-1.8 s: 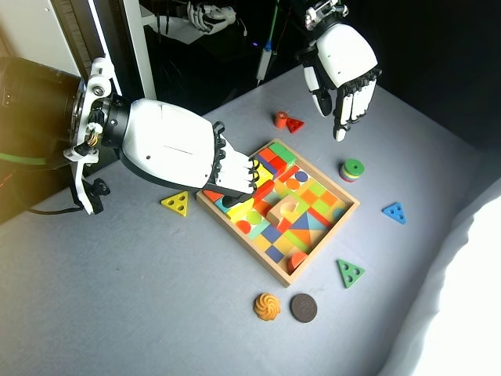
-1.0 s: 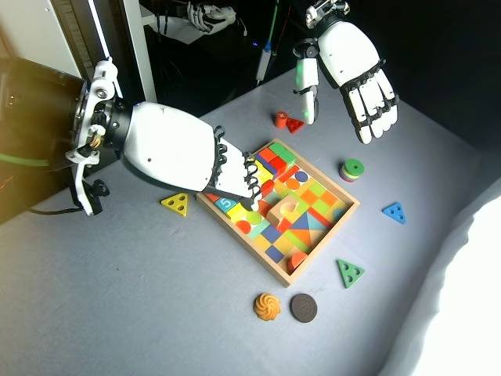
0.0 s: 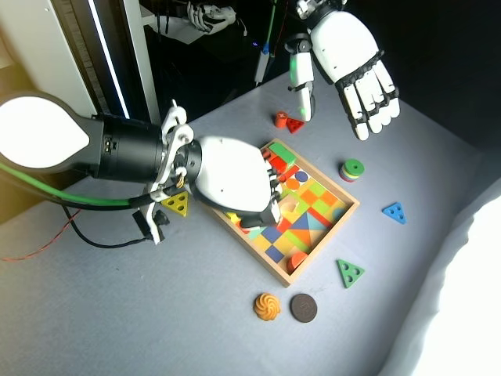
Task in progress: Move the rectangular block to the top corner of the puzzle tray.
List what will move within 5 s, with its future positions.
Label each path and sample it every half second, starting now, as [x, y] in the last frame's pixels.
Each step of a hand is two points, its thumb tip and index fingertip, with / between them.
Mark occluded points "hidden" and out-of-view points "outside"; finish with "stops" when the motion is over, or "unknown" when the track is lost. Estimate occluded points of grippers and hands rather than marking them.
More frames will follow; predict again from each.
left robot hand: [249, 177]/[273, 186] [255, 183]/[276, 191] [259, 191]/[281, 196] [264, 199]/[286, 200] [267, 204]/[289, 204] [270, 205]/[288, 208] [268, 207]/[285, 211] [259, 211]/[276, 215] [251, 216]/[267, 221] [251, 220]/[267, 226] [256, 225]/[273, 230]
right robot hand: [307, 120]/[363, 138] [311, 118]/[366, 135] [314, 119]/[370, 133] [317, 119]/[373, 132] [316, 120]/[372, 132] [313, 119]/[367, 133] [313, 118]/[368, 132] [315, 117]/[369, 130] stops

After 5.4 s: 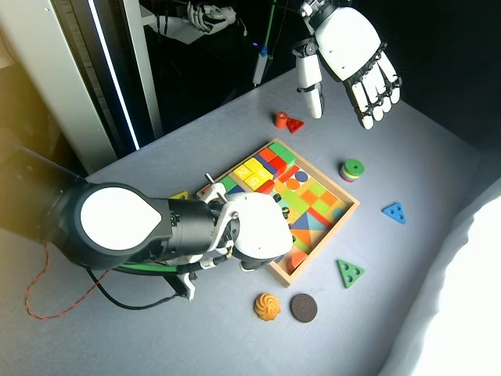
left robot hand: [261, 228]/[277, 233] [268, 239]/[284, 244] [277, 251]/[293, 257] [281, 259]/[298, 264] [283, 261]/[300, 265] [285, 259]/[302, 264] [292, 259]/[309, 262] [301, 260]/[319, 262] [295, 257]/[312, 260] [284, 244]/[301, 246] [279, 243]/[296, 245]

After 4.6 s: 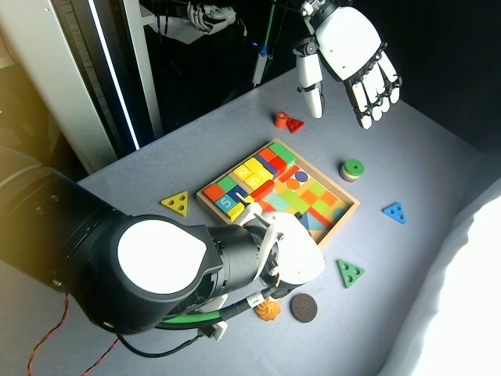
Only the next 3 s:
left robot hand: [282, 240]/[299, 242] [279, 243]/[295, 245] [277, 249]/[294, 252] [278, 254]/[295, 258] [283, 251]/[300, 255] [278, 239]/[299, 242] [252, 217]/[281, 220]

